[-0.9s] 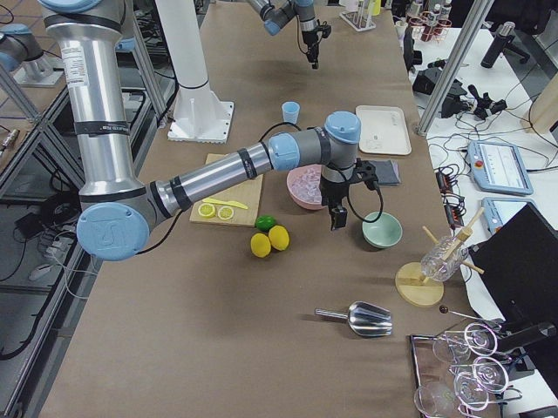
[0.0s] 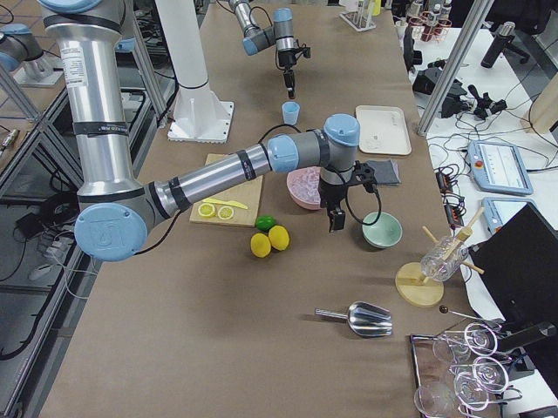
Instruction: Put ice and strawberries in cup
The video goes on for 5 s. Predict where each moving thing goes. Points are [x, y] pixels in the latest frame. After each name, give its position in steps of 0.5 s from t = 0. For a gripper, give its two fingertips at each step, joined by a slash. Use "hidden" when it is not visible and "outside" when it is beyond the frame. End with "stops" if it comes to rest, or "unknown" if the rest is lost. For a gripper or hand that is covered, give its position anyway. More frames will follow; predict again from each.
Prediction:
robot's left gripper: [293, 98]/[292, 98] [292, 102]/[291, 102] [293, 100]/[290, 101] [301, 94]/[300, 96] [320, 71]/[317, 77] [333, 32]/[328, 40] outside/[323, 8] outside/[311, 0] outside stops
robot's right gripper: [324, 208]/[333, 231] [324, 208]/[332, 232] [323, 209]/[332, 232] [306, 234]/[310, 260] [285, 261]/[282, 290] [282, 266]/[277, 295] [281, 266]/[277, 295] [283, 266]/[278, 296] [286, 268]/[283, 298] [288, 261]/[285, 291] [288, 256]/[286, 286]

